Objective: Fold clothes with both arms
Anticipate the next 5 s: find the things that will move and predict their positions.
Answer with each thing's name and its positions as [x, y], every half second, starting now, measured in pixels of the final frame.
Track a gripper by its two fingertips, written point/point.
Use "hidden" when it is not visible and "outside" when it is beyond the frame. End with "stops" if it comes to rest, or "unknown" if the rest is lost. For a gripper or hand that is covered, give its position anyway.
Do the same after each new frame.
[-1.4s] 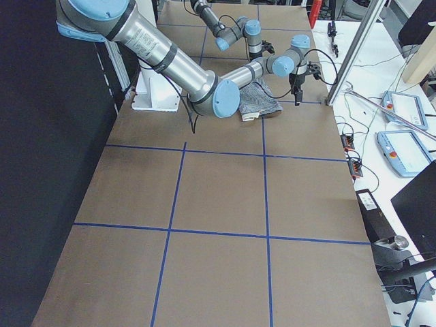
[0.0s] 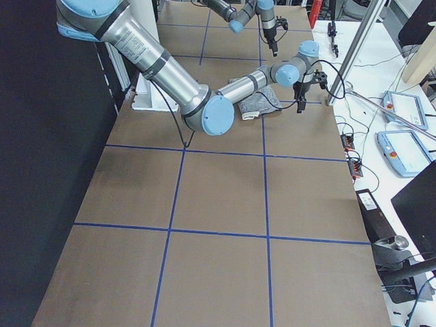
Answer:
robot's left gripper: [272, 45]/[275, 53] [269, 13]/[268, 20] outside outside outside outside outside stops
robot's right gripper: [296, 102]/[299, 115] [289, 131]/[295, 146] [261, 181]/[268, 203] [239, 205]/[244, 230] [237, 207]/[241, 232] [236, 209]/[239, 234] [238, 211]/[239, 235] [245, 201]/[246, 225] stops

